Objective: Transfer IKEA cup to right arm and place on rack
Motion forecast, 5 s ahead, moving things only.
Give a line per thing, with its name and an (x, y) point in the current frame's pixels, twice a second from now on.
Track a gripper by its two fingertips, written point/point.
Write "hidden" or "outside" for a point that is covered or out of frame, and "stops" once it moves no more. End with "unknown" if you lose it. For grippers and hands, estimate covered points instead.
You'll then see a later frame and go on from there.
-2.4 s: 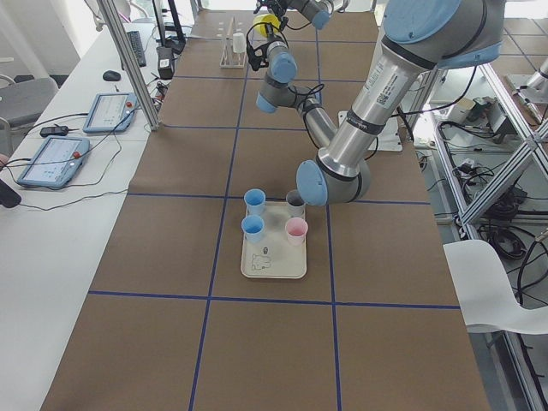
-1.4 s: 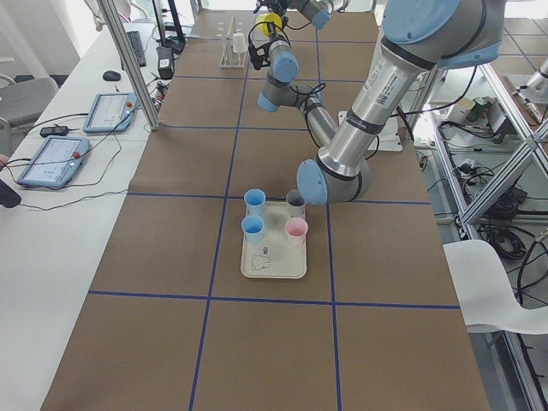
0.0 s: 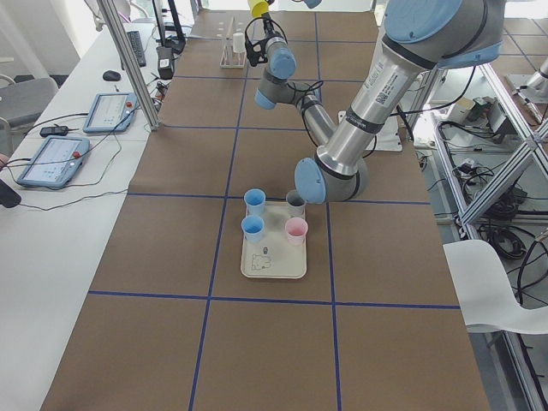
yellow cup: (259, 6) (255, 4) (252, 2) (248, 7) (244, 14) (240, 22) (240, 26) (240, 30) stops
robot's left gripper: (271, 42)/(266, 19) (270, 44)/(264, 21) (268, 48)/(262, 26) (268, 50)/(262, 27) (269, 50)/(262, 28) (269, 51)/(263, 28) (270, 51)/(263, 28) (270, 51)/(263, 28) (269, 51)/(263, 29) (260, 75)/(257, 51) (239, 116)/(242, 92)
robot's right gripper: (248, 1)/(255, 12) (246, 1)/(250, 4) (243, 1)/outside (237, 12)/(241, 8) (234, 19)/(238, 14) (235, 21)/(238, 16) (235, 22)/(238, 17) (235, 23)/(238, 17) (234, 24)/(239, 17) (235, 25)/(239, 18) (243, 28)/(246, 22)

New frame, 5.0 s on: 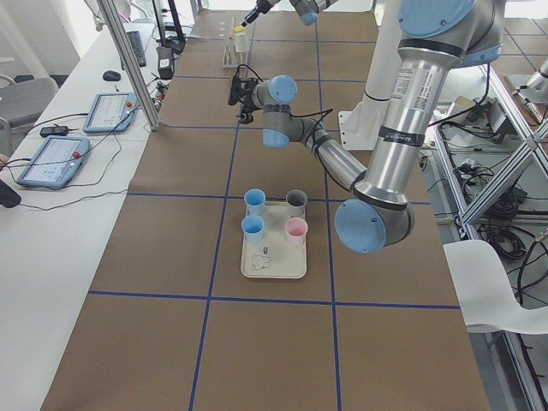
pink cup: (296, 231) (296, 231) (296, 231) (296, 231) (296, 231) (296, 231) (296, 231) (296, 229) (296, 223) (281, 174) (261, 105)
red bottle: hidden hidden hidden hidden hidden (7, 384) (17, 383) (23, 382) stops
robot's left gripper: (239, 117)/(242, 93) (239, 161)/(248, 143) (268, 200)/(278, 181) (281, 224)/(289, 204) (278, 243)/(285, 222) (285, 246)/(293, 226) (291, 248)/(298, 230) (296, 239)/(298, 235) (283, 226)/(283, 225) (264, 178)/(264, 177) (256, 114)/(256, 114)
robot's right gripper: (244, 28)/(246, 22) (255, 27)/(257, 22) (260, 28)/(260, 24) stops

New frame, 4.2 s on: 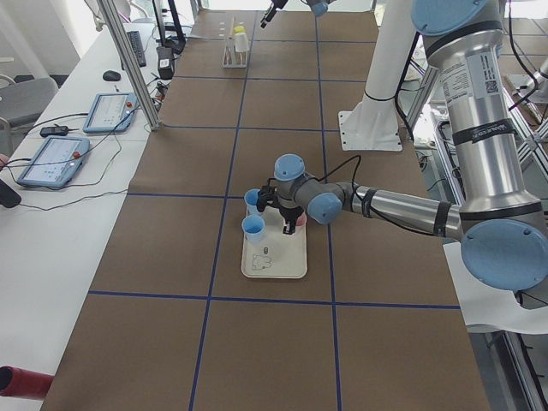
pink cup: (295, 222) (275, 153) (254, 84) (257, 65) (260, 46) (263, 30) (268, 27) (273, 24) (275, 21) stops
robot's left gripper: (276, 216)/(276, 216) (257, 159)/(258, 158) (260, 95)/(260, 94) (267, 56)/(267, 55) (265, 44)/(265, 43) (267, 38)/(267, 37) (272, 35)/(272, 34) (278, 32)/(277, 32) (280, 30)/(279, 29) (280, 27)/(280, 26) (280, 25)/(279, 24)
robot's right gripper: (263, 30)/(262, 26) (262, 29)/(261, 25) (260, 26)/(263, 28) (258, 16)/(265, 27) (256, 6)/(266, 22) (252, 4)/(265, 22) (254, 5)/(267, 24) (259, 4)/(272, 24) (260, 5)/(273, 25) stops

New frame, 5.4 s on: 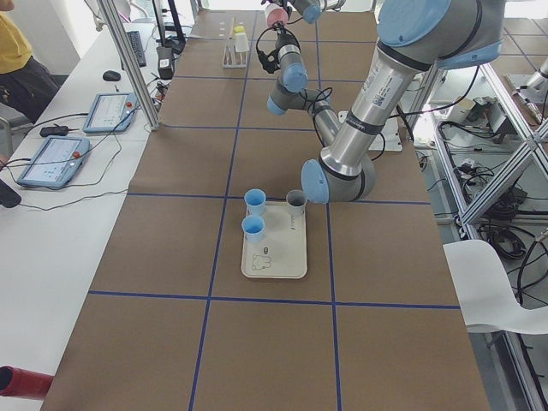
pink cup: (276, 16) (276, 16) (275, 16) (276, 16) (277, 15) (278, 14) (274, 13) (266, 13) (251, 13) (251, 9) (251, 5)
robot's left gripper: (281, 24)/(280, 24) (281, 24)/(281, 24) (284, 30)/(278, 19) (285, 30)/(278, 17) (285, 31)/(277, 18) (284, 34)/(276, 20) (283, 38)/(275, 25) (276, 43)/(270, 29) (267, 52)/(262, 37) (263, 59)/(258, 44) (262, 61)/(257, 46)
robot's right gripper: (264, 6)/(277, 25) (265, 9)/(276, 24) (265, 9)/(275, 23) (266, 8)/(276, 21) (268, 6)/(278, 19) (270, 5)/(279, 18) (269, 2)/(278, 16) (259, 6)/(266, 18) (246, 4)/(252, 13) outside outside

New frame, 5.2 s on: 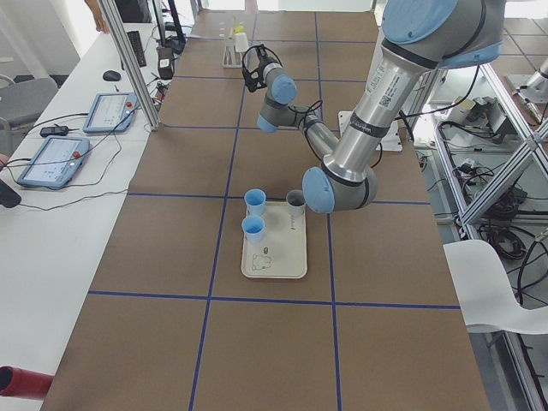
pink cup: (251, 3) (247, 6) (244, 9) (243, 12) (242, 14) (241, 15) (241, 17) (241, 21) (241, 25) stops
robot's left gripper: (262, 62)/(257, 47) (262, 62)/(257, 47) (262, 62)/(257, 47) (262, 62)/(257, 47) (261, 62)/(256, 48) (261, 63)/(256, 48) (261, 62)/(256, 48) (261, 62)/(256, 47) (261, 62)/(256, 47) (259, 63)/(255, 48) (251, 80)/(249, 63)
robot's right gripper: (246, 0)/outside (242, 5)/(246, 3) (240, 6)/(244, 4) (238, 8)/(242, 6) (237, 11)/(241, 8) (237, 12)/(241, 10) (237, 14)/(241, 11) (237, 17)/(241, 14) (238, 20)/(241, 16) (235, 20)/(240, 15) (231, 16)/(236, 11)

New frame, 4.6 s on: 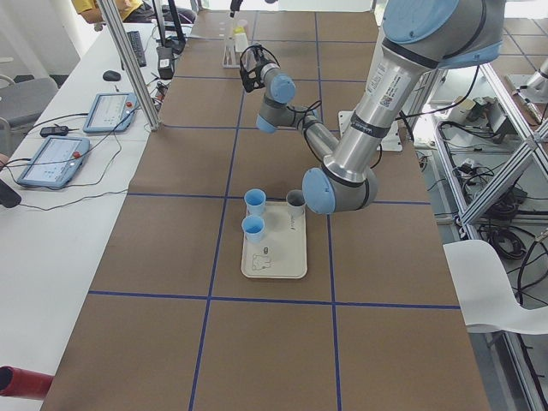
blue cup: (253, 229) (253, 229) (253, 229) (253, 229) (253, 229) (253, 229) (253, 229) (253, 229) (253, 229) (253, 228) (252, 201)
robot's left gripper: (258, 64)/(254, 49) (252, 86)/(251, 68) (253, 132)/(257, 113) (234, 205)/(247, 189) (229, 231)/(241, 212) (239, 237)/(247, 215) (249, 238)/(256, 215) (253, 245)/(259, 223) (254, 249)/(259, 229) (256, 239)/(256, 237) (246, 226)/(247, 226)
robot's right gripper: (234, 20)/(239, 14) (232, 16)/(237, 11) (242, 15)/(247, 11) (250, 15)/(254, 12) (252, 13)/(256, 10) stops

